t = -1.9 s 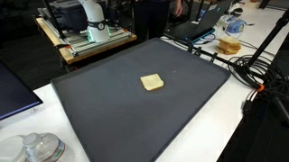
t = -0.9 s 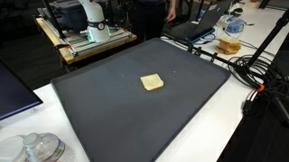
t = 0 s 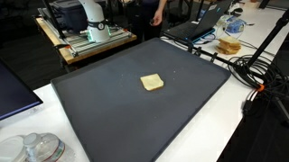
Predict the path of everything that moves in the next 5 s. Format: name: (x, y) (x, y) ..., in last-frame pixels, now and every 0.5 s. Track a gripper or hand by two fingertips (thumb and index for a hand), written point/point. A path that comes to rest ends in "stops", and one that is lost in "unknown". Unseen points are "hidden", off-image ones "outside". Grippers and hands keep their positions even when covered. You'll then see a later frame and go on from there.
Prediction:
human hand on the right: (152, 21)/(153, 25) (149, 15)/(149, 19) (150, 8)/(149, 12) (151, 7)/(149, 12) (151, 6)/(149, 11) (151, 6)/(149, 11) (158, 12)/(156, 15) (168, 13)/(168, 16) (173, 13)/(173, 16) (169, 11)/(170, 14) (165, 10)/(167, 12)
gripper: (137, 18)/(140, 7) (145, 13)/(144, 2) (151, 9)/outside (151, 8)/(148, 1) (150, 7)/(148, 2) (150, 6)/(149, 3) (151, 6)/(150, 3) (168, 3)/(166, 1) (172, 7)/(171, 6) (173, 8)/(173, 7) (180, 27)/(180, 25)

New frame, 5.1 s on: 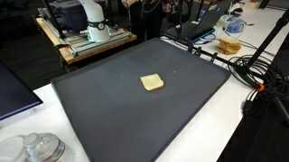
human hand on the right: (164, 9)/(166, 12) outside outside outside outside outside (172, 11)/(173, 14) (172, 10)/(174, 13) outside outside outside
human hand on the left: outside outside outside outside outside outside (147, 3)/(144, 10) (136, 3)/(135, 9) outside outside outside
gripper: (180, 33)/(180, 31) (179, 49)/(180, 48) (176, 58)/(178, 56) (170, 68)/(172, 67) (163, 70)/(165, 70) (166, 67)/(168, 67) (172, 63)/(174, 62) (169, 65)/(171, 64) (167, 65)/(169, 63) (164, 66)/(167, 64) (155, 72)/(158, 69)

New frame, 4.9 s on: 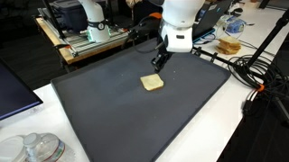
gripper: (157, 71)/(159, 68) (147, 79)/(150, 76) (142, 85)/(145, 82) (138, 83)/(141, 80) (133, 72)/(136, 69) (132, 61)/(136, 59) (137, 57)/(140, 55) (140, 57)/(143, 55) (149, 54)/(152, 52) (154, 50)/(156, 49) (156, 54)/(158, 53)

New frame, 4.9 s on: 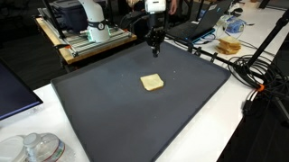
gripper: (155, 53)/(158, 52) (158, 60)/(160, 59) (155, 67)/(157, 66) (157, 69)/(159, 68) (161, 72)/(163, 71) (161, 76)/(163, 74) (159, 78)/(161, 76) (159, 80)/(161, 78) stops

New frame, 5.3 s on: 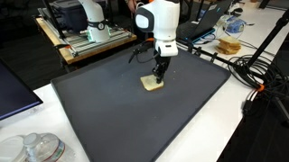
human hand on the left: (136, 5)/(134, 13) (136, 4)/(134, 12) (139, 2)/(136, 7) (141, 0)/(137, 4) outside outside outside outside outside (163, 3)/(158, 10) (158, 6)/(155, 17)
gripper: (159, 81)/(161, 79) (159, 81)/(161, 79) (159, 81)/(161, 79) (158, 81)/(160, 79) (158, 75)/(160, 73) (156, 68)/(158, 67) (163, 61)/(165, 60) (166, 57)/(168, 56) (166, 54)/(168, 54) (173, 57)/(175, 57) (178, 62)/(180, 62)

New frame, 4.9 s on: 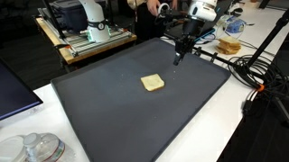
human hand on the right: (173, 9)/(174, 11) (173, 9)/(174, 12) (172, 10)/(173, 12) outside outside outside (169, 12)/(170, 14) (169, 12)/(169, 14) (168, 12)/(169, 14) (166, 12)/(167, 14) (166, 12)/(166, 14)
human hand on the left: (160, 6)/(156, 15) (151, 8)/(148, 19) (141, 7)/(139, 19) outside outside outside outside outside outside outside outside
gripper: (177, 61)/(179, 60) (178, 64)/(181, 64) (174, 68)/(177, 66) (167, 74)/(170, 72) (163, 76)/(167, 74) (159, 79)/(163, 77) (149, 91)/(153, 88) (140, 96)/(143, 93) (135, 85)/(139, 82) (132, 72)/(136, 69) (135, 65)/(138, 62)

